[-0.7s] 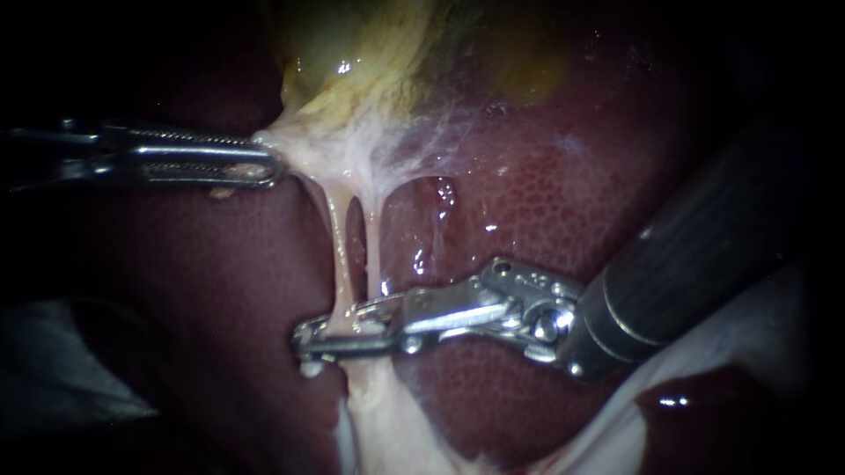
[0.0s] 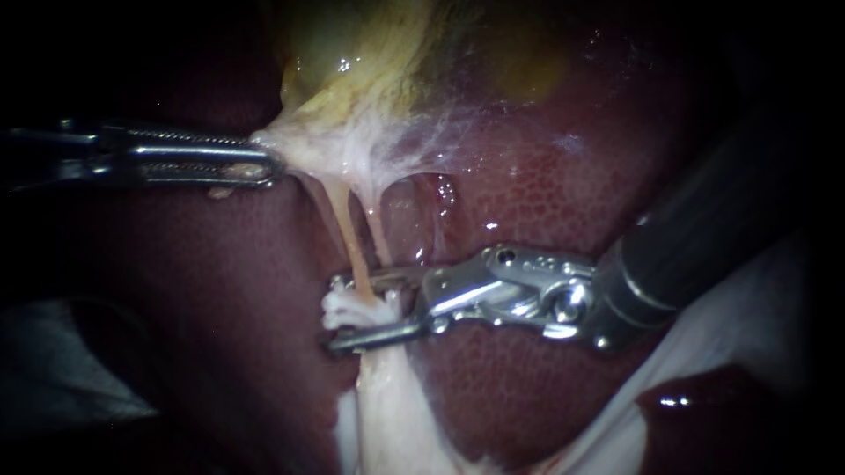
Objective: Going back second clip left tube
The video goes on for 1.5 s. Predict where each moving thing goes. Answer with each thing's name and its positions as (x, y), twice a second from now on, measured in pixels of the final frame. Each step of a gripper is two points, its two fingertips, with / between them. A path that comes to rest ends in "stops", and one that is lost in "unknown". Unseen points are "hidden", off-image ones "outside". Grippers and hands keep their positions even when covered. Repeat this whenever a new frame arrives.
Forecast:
left gripper: (271, 149)/(279, 172) (269, 149)/(277, 172) (267, 148)/(275, 170) (294, 162)/(301, 183)
right gripper: (333, 284)/(327, 347) (401, 264)/(400, 332) (486, 241)/(486, 322) (526, 223)/(524, 305)

